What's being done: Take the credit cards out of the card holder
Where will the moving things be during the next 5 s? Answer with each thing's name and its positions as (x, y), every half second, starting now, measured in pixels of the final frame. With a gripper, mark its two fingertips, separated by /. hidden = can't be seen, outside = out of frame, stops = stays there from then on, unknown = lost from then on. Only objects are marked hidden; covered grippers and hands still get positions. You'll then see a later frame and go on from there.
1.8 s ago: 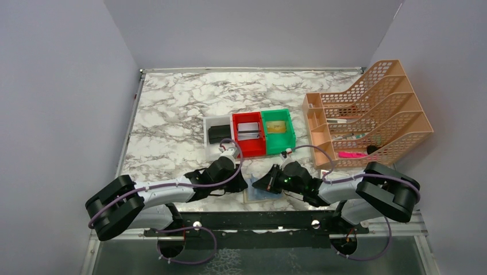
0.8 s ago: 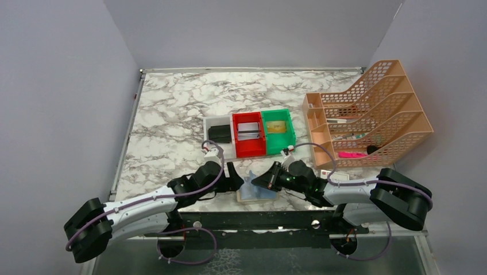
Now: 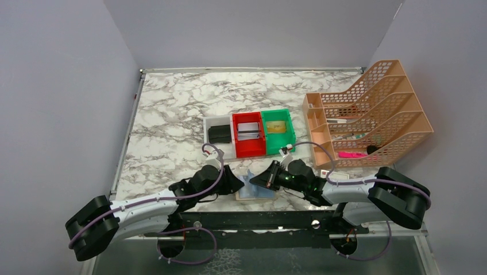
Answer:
robot's right gripper: (251, 180)/(251, 180) (263, 179)/(263, 179) (269, 181)/(269, 181) (269, 175)/(274, 175) (254, 182)/(257, 181) (255, 181)/(259, 181) (250, 181)/(254, 181) (245, 184)/(249, 183) (248, 183)/(253, 183) (246, 187)/(247, 187) (247, 182)/(251, 182)

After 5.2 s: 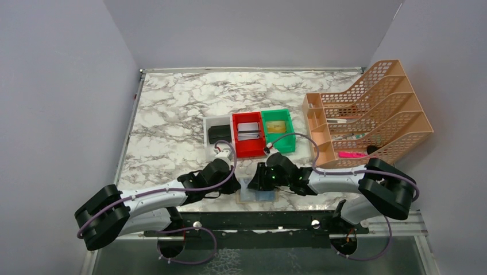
robot's left gripper: (240, 186)/(240, 186) (242, 186)/(242, 186) (237, 187)/(241, 187) (240, 188)/(242, 188) (241, 188)/(242, 188) (236, 186)/(242, 186) (235, 182)/(244, 183) (243, 186)/(251, 187) (251, 188)/(257, 189) (258, 188)/(263, 189) (260, 192)/(268, 194)
robot's right gripper: (248, 186)/(252, 186) (245, 188)/(249, 188) (247, 185)/(251, 185) (246, 188)/(250, 189) (243, 189)/(245, 190) (247, 191)/(247, 191) (250, 191)/(250, 191) (250, 190)/(250, 190) (254, 188)/(256, 189) (272, 179)/(276, 180) (275, 178)/(279, 179)

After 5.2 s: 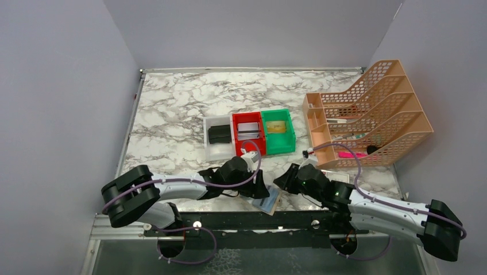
tan card holder with blue sleeves: (260, 197) (260, 197) (260, 197) (257, 195) (254, 192) (250, 189) stops
grey card with black stripe: (260, 197) (262, 197) (262, 198) (259, 196) (256, 192) (253, 189) (253, 189) (253, 189) (253, 189) (252, 187) (249, 187)
robot's left gripper: (260, 192)/(269, 195) (260, 191)/(268, 194) (253, 188)/(263, 191) (252, 188)/(263, 191) (244, 186)/(256, 189) (241, 187)/(254, 189) (243, 187)/(254, 189) (246, 188)/(250, 189) (247, 189)/(248, 189) stops
robot's right gripper: (275, 181)/(278, 182) (272, 182)/(275, 183) (266, 191)/(270, 191) (266, 193)/(272, 193) (253, 186)/(259, 186) (252, 182)/(258, 180) (257, 186)/(263, 185) (256, 186)/(259, 185) stops

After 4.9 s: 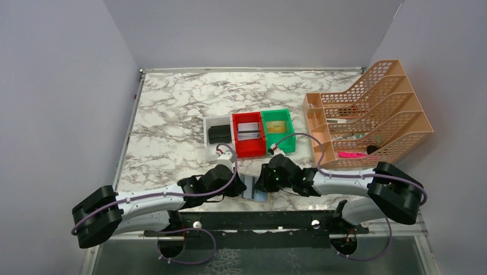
grey card with black stripe: (250, 187) (247, 187) (247, 187) (247, 187) (244, 186) (239, 180) (237, 174) (239, 169) (243, 169) stops
robot's left gripper: (246, 187)/(246, 187) (243, 186)/(243, 186) (242, 187)/(244, 187) (244, 188)/(249, 189) (243, 186)/(244, 186) (236, 180)/(236, 180) (235, 174)/(235, 174) (234, 162)/(234, 162) (239, 168)/(239, 168) stops
robot's right gripper: (255, 187)/(259, 187) (254, 186)/(259, 186) (251, 187)/(256, 186) (247, 186)/(252, 186) (248, 186)/(253, 186) (252, 185)/(257, 185) (259, 175)/(269, 174) (260, 177)/(270, 176) (249, 175)/(254, 174) (245, 172)/(246, 172) (247, 171)/(247, 171)

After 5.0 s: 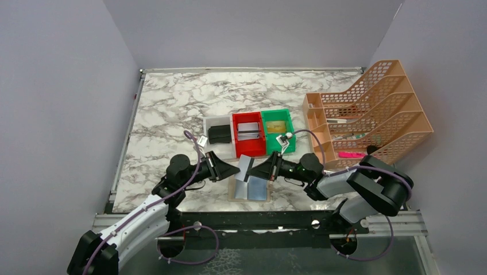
grey card with black stripe: (244, 169) (253, 160) (253, 134) hidden hidden hidden hidden (249, 130) stops
robot's left gripper: (238, 169)/(240, 168) (221, 153)/(236, 152) (192, 151)/(214, 149) (189, 150)/(212, 149) (188, 150)/(210, 148) (187, 150)/(209, 148) (187, 150)/(210, 148) (189, 150)/(211, 149) stops
robot's right gripper: (247, 171)/(247, 171) (256, 162)/(256, 162) (254, 137)/(254, 137) (250, 128)/(250, 128) (252, 125)/(252, 125) (249, 130)/(253, 126) (250, 132)/(257, 127) (248, 185)/(257, 181) (250, 193)/(267, 188) (251, 188)/(264, 185) (251, 188)/(265, 185)

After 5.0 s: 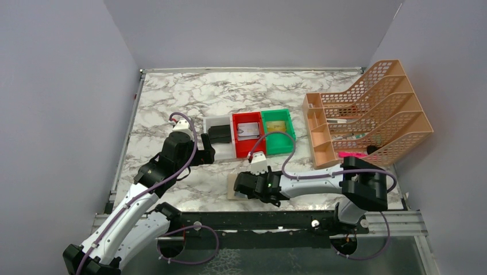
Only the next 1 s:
robot's left gripper: (192, 151)/(213, 150) (190, 151)/(212, 149) (174, 150)/(197, 143)
robot's right gripper: (251, 188)/(265, 185) (252, 169)/(272, 164) (287, 131)/(309, 131)

